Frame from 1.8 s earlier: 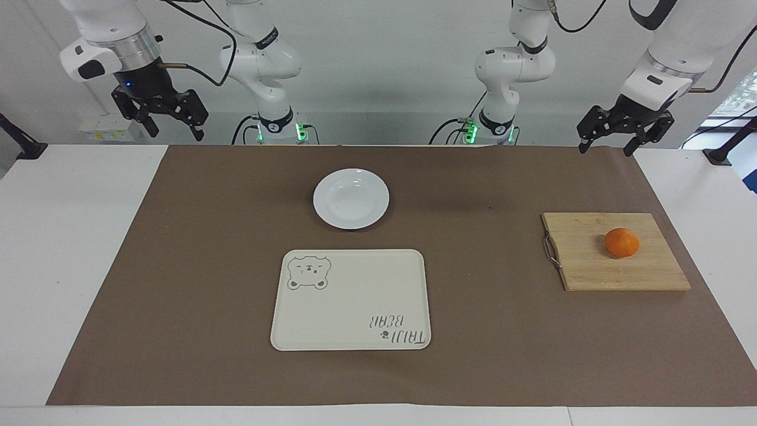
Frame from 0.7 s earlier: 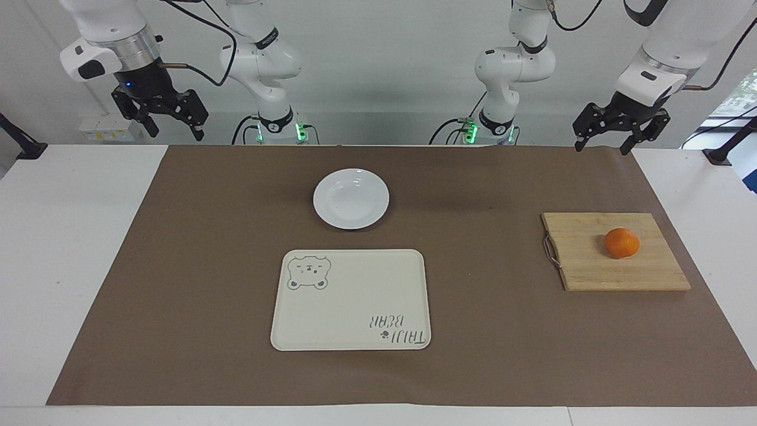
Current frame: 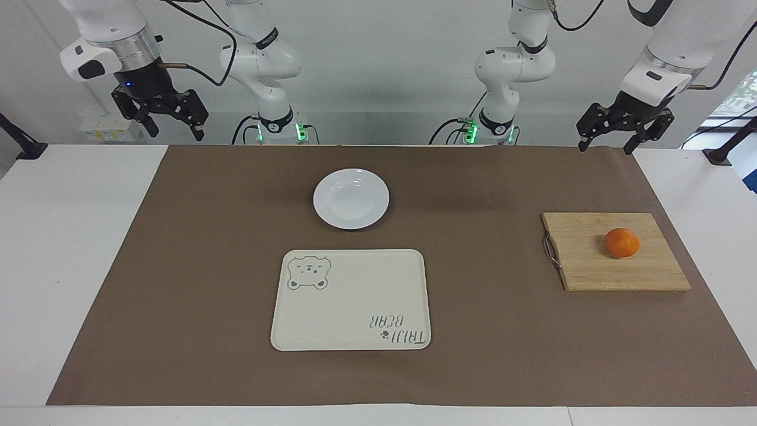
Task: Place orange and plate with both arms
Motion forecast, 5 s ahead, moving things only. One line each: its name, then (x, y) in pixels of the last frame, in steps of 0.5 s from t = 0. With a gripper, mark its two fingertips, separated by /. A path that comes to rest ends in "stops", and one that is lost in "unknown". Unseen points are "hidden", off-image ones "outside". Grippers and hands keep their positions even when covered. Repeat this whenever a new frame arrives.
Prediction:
robot's left gripper: (586, 148)/(628, 150) (586, 148)/(628, 150) (586, 148)/(628, 150) (586, 148)/(628, 150) (586, 148)/(628, 150) (586, 148)/(628, 150) (588, 148)/(630, 150) (626, 176)/(669, 179) (650, 224)/(691, 228) (631, 249)/(666, 254) (608, 239)/(641, 245)

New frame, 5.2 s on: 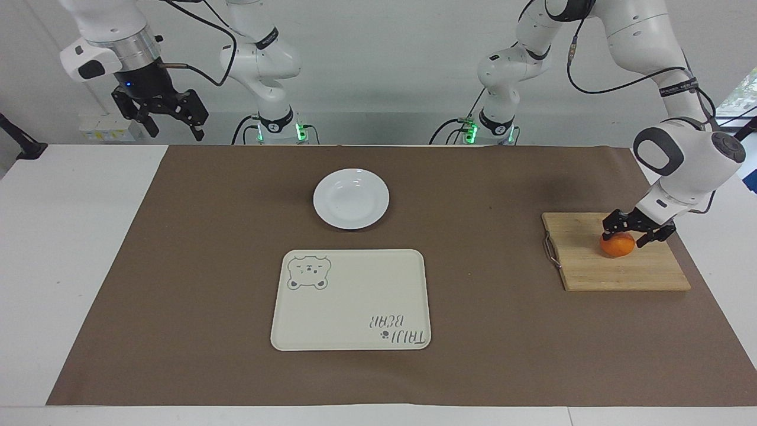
orange: (617, 243) (618, 246) (610, 253) (465, 248) (389, 222) (351, 195) stops
robot's left gripper: (610, 239)/(640, 245) (615, 243)/(641, 248) (544, 257)/(571, 268) (440, 245)/(465, 255) (373, 218)/(397, 227) (340, 192)/(360, 202) (347, 190)/(375, 202) (445, 198)/(480, 205) (532, 203)/(571, 210) (559, 173)/(602, 180) (564, 161)/(608, 168)
robot's right gripper: (156, 133)/(199, 137) (156, 133)/(199, 137) (156, 133)/(199, 137) (157, 133)/(199, 137) (157, 133)/(199, 137) (157, 133)/(199, 137) (157, 133)/(200, 137) (202, 148)/(240, 143) (244, 177)/(276, 163) (274, 198)/(296, 178) (295, 210)/(311, 190)

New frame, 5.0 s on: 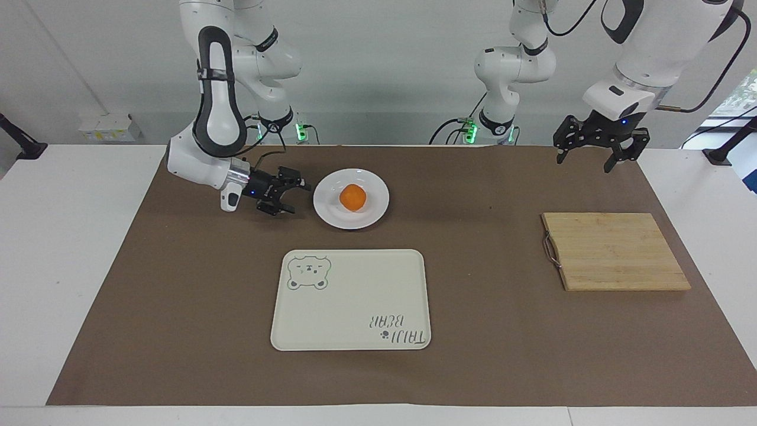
orange: (352, 198) (352, 198) (353, 198) (359, 195) (355, 182) (368, 209) (370, 234) (360, 266) (374, 290) stops
white plate: (351, 199) (351, 199) (351, 199) (355, 195) (357, 198) (355, 222) (351, 244) (347, 285) (353, 297) (361, 297) (361, 298)
robot's right gripper: (294, 210)/(310, 189) (314, 207)/(328, 189) (322, 202)/(331, 191) (328, 197)/(328, 196) (331, 198)/(331, 197) (327, 216)/(327, 215) (318, 246)/(319, 246) (314, 280)/(315, 280) (328, 284)/(328, 284) stops

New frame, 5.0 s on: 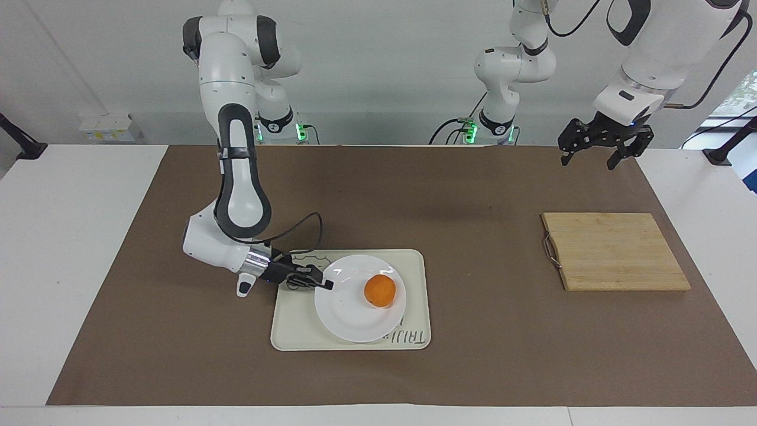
orange: (380, 290) (370, 281) stops
robot's right gripper: (327, 288)/(332, 286) (296, 290)/(319, 282) (257, 288)/(288, 278) (221, 247)/(258, 245) (202, 192)/(240, 194) (182, 174)/(217, 179) (160, 155)/(197, 159) (151, 133)/(193, 136) (158, 134)/(199, 137) (161, 136)/(201, 139) (162, 139)/(202, 143)

